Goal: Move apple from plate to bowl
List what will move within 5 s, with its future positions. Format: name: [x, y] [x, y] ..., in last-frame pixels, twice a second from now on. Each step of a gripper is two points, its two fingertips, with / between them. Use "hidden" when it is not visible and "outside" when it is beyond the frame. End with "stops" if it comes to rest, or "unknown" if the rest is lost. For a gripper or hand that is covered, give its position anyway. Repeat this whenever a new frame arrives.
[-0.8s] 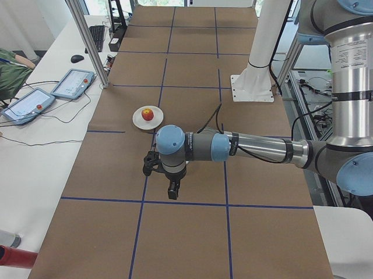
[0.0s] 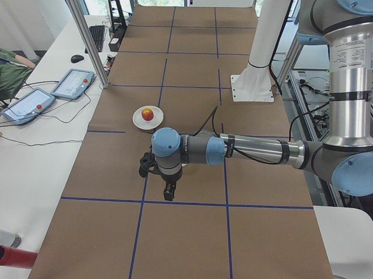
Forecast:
red and yellow apple: [147, 115] hidden [147, 115] [147, 115] [147, 115] [147, 115] [147, 114] [143, 113] [144, 117] [156, 128] [166, 140]
black robot gripper: [168, 201]/[170, 196] [147, 180]/[150, 175] [139, 143]/[141, 138] [139, 123]/[140, 119] [143, 119]/[144, 115] [146, 118]/[147, 113] [150, 121]/[148, 115] [145, 120]/[144, 114] [147, 125]/[146, 117] [158, 137]/[158, 129] [170, 149]/[169, 141]

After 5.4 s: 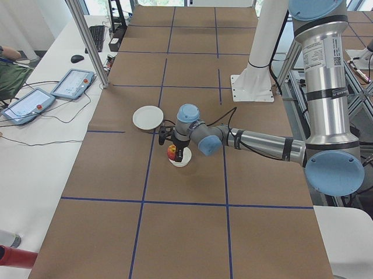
black robot gripper: [178, 162]/[177, 153] [181, 161]/[179, 153] [183, 161]/[181, 153] [182, 163]/[181, 153] [173, 170]/[174, 159] [164, 177]/[167, 166] [163, 189]/[166, 177] [163, 202]/[166, 188] [164, 213]/[167, 199] stops

